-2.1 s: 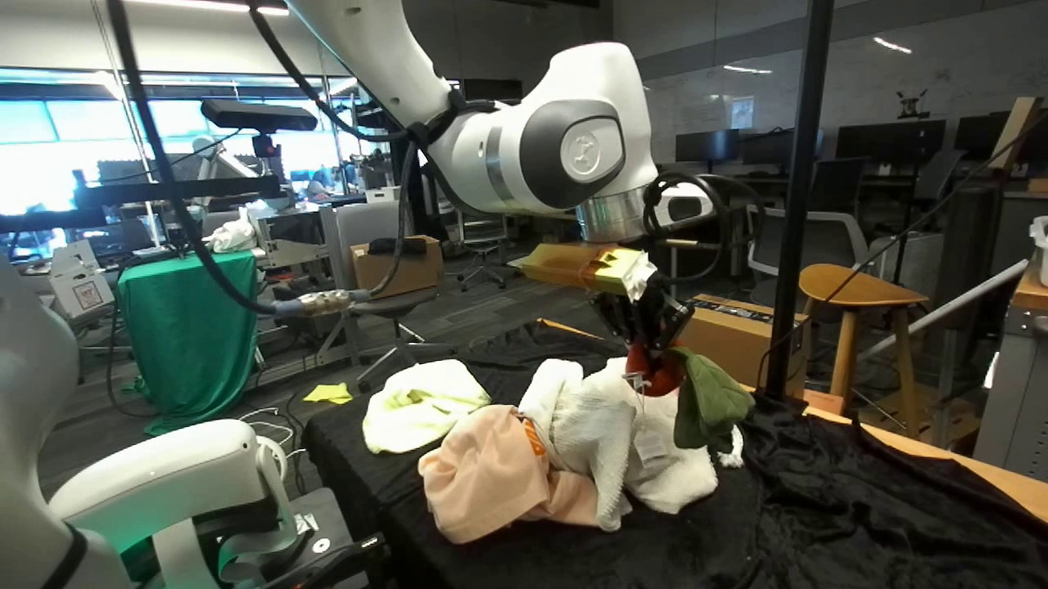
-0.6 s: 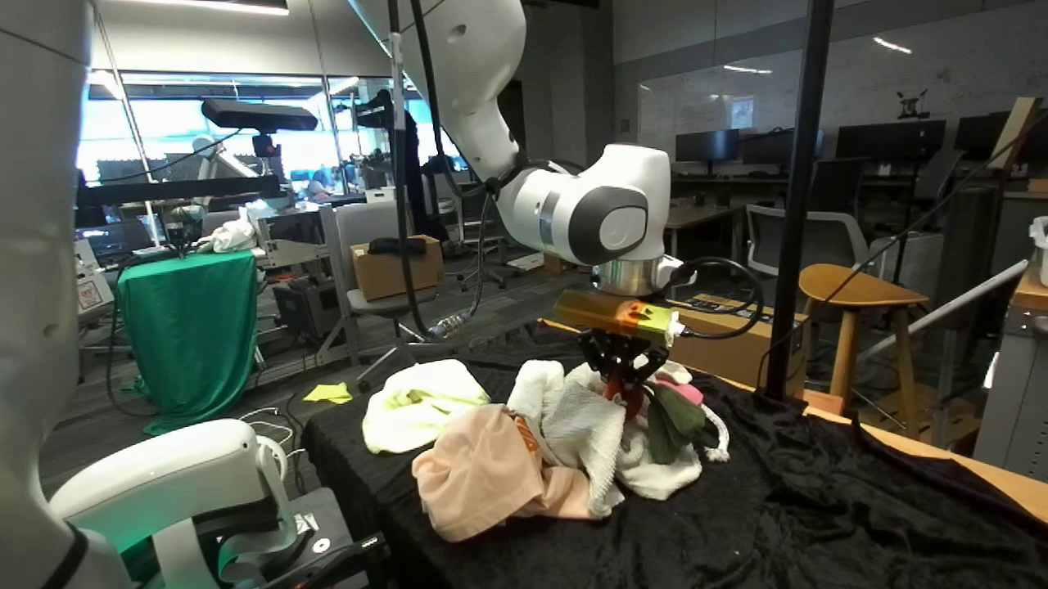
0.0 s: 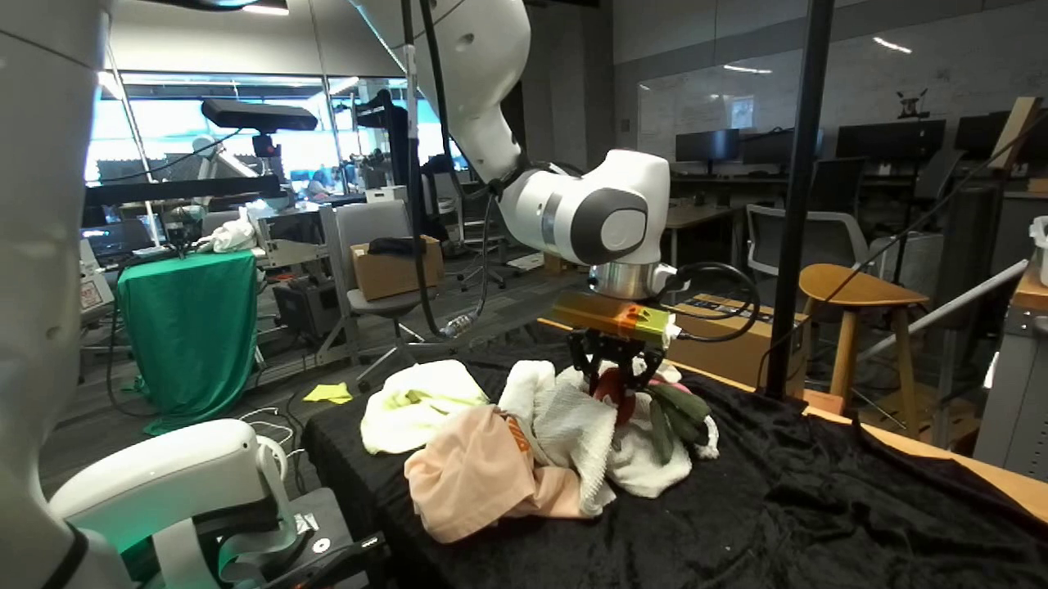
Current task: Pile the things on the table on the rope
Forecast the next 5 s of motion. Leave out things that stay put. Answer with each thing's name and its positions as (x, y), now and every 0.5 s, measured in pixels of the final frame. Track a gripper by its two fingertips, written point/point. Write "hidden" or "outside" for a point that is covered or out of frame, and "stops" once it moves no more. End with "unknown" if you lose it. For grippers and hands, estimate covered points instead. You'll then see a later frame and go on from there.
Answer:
gripper: (620, 406)/(595, 398) (644, 390)/(589, 375) (648, 361)/(591, 352) (614, 333)/(561, 329) (557, 336)/(509, 333) (522, 385)/(474, 377) (484, 404)/(439, 391) (456, 394)/(414, 378) (445, 397)/(405, 378) (440, 406)/(401, 385) (436, 400)/(409, 383)

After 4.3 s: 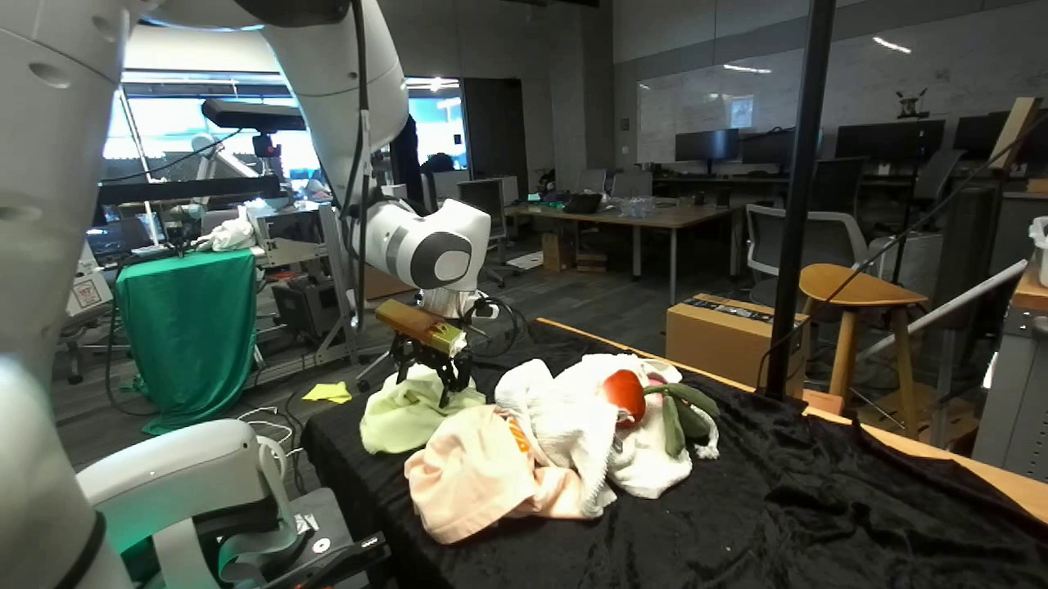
light green cloth: (422, 406) (421, 406) (420, 407) (425, 403) (443, 390) (461, 376) (503, 352) (547, 332) (586, 389) (597, 410) (597, 410)
gripper: (442, 403)/(402, 383) (439, 403)/(403, 381) (428, 398)/(414, 388) (422, 390)/(419, 388) (445, 360)/(441, 358) (478, 327)/(475, 324) (515, 287)/(512, 285) (562, 266)/(559, 264) (617, 272)/(608, 262) (575, 322)/(552, 293) (486, 351)/(463, 322)

